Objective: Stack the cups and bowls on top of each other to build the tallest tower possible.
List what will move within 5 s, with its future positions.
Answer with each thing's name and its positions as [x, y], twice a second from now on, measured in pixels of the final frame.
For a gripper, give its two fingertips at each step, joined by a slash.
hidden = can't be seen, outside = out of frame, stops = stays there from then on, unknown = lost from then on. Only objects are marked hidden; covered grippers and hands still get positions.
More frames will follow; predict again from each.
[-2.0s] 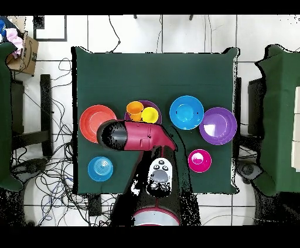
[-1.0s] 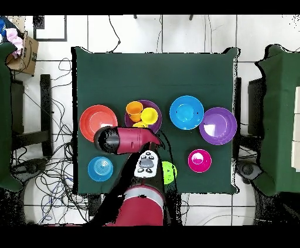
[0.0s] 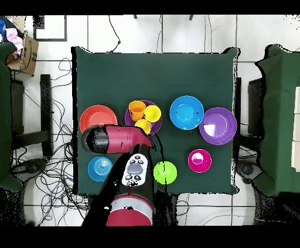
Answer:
gripper: [116, 129]/[125, 131] [113, 125]/[122, 127] [108, 126]/[117, 129] [107, 128]/[116, 131] [108, 129]/[117, 132] [107, 127]/[115, 130] [108, 129]/[116, 132] [112, 128]/[120, 131] [113, 130]/[121, 133] [113, 129]/[121, 131] [113, 125]/[121, 128]

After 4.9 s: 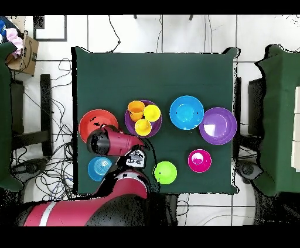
red bowl: [98, 128] [99, 126] [95, 123] [95, 123] [94, 123] [91, 125] [90, 126] [92, 128] [114, 126] [141, 121] [163, 113]
gripper: [113, 126]/[120, 129] [112, 124]/[119, 126] [110, 125]/[112, 125] [109, 124]/[112, 125] [109, 125]/[111, 126] [105, 132]/[105, 132] [105, 131]/[105, 131] [110, 133]/[110, 133] [124, 134]/[124, 134] [162, 130]/[162, 130] [183, 119]/[183, 119]

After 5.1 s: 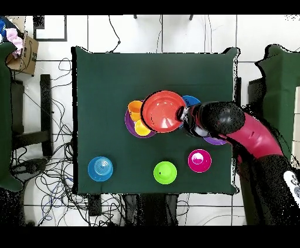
red bowl: [164, 112] [146, 104] [132, 107] [137, 119] [145, 129] [146, 135] [139, 134] [132, 132] [134, 125] [139, 116] [141, 114]
gripper: [181, 117]/[181, 117] [164, 108]/[164, 108] [149, 109]/[149, 109] [152, 118]/[152, 118] [165, 129]/[165, 129] [163, 133]/[163, 133] [155, 131]/[155, 131] [149, 128]/[149, 128] [150, 120]/[150, 120] [156, 111]/[156, 111] [158, 109]/[158, 109]

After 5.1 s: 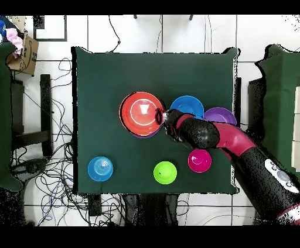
red bowl: [141, 114] [139, 116] [138, 120] [138, 119] [139, 119] [140, 119] stops
gripper: [158, 109]/[158, 109] [155, 112]/[155, 112] [153, 118]/[153, 118] [153, 118]/[153, 118] [155, 118]/[155, 118] [157, 117]/[157, 117] [157, 116]/[157, 116] [157, 116]/[157, 116] [158, 116]/[158, 116] [158, 115]/[159, 115] [157, 114]/[165, 114]

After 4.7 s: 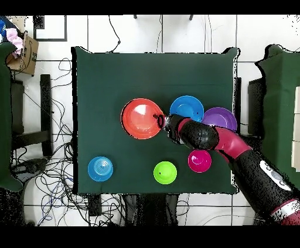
red bowl: [142, 118] [142, 120] [142, 120] [143, 121] [150, 124] [153, 124] [156, 128] [153, 128] [140, 128] [135, 129] [136, 129]
orange cup: hidden hidden hidden hidden [140, 109] [140, 109] [140, 109] [138, 109] [134, 109] stops
yellow cup: hidden hidden hidden hidden hidden hidden [154, 116] hidden hidden hidden [147, 116]
gripper: [156, 115]/[163, 115] [157, 113]/[165, 114] [157, 113]/[165, 114] [159, 115]/[166, 115] [164, 113]/[171, 114] [165, 113]/[172, 114] [164, 113]/[172, 114] [159, 112]/[167, 112] [143, 111]/[152, 110] [141, 114]/[149, 113] [146, 116]/[155, 116]

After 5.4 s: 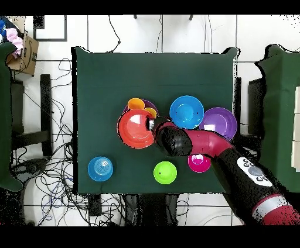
red bowl: [137, 129] [137, 129] [136, 129] [136, 129] [139, 127] [139, 128] [146, 135] [166, 146] [169, 147] stops
orange cup: [135, 107] [135, 107] [135, 108] [135, 108] [135, 107] [135, 108] [133, 110] [131, 114] stops
gripper: [149, 116]/[157, 116] [149, 117]/[157, 116] [147, 118]/[156, 117] [148, 118]/[156, 117] [152, 115]/[161, 115] [157, 114]/[166, 114] [158, 114]/[168, 114] [162, 116]/[172, 116] [164, 119]/[173, 120] [162, 118]/[171, 119] [161, 117]/[170, 118]

